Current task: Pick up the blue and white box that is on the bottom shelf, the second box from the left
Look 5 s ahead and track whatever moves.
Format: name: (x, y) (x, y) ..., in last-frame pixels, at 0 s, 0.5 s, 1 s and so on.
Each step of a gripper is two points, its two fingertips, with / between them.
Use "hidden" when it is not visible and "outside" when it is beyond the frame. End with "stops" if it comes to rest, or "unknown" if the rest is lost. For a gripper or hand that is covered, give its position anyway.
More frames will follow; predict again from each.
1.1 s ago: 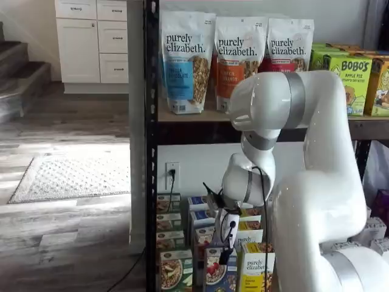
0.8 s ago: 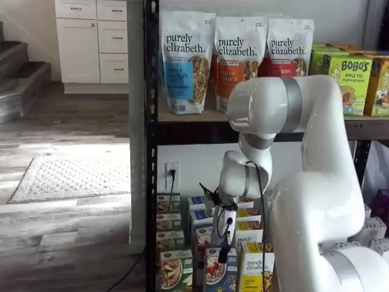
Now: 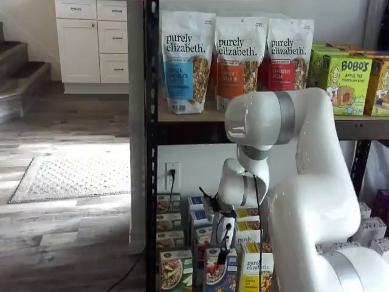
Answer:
blue and white oatmeal box: (221, 274) (221, 274) (221, 274) (221, 274) (221, 274) (221, 274) (221, 274) (222, 277) (224, 282) (225, 287) (229, 290)
robot gripper: (221, 264)/(225, 255) (222, 264)/(227, 255) (224, 265)/(227, 256) (222, 267)/(225, 258) (220, 270)/(223, 260) (220, 270)/(223, 261) (220, 270)/(222, 263) (221, 273)/(223, 266) (222, 277)/(224, 270) (223, 281)/(226, 274) (227, 284)/(229, 277)

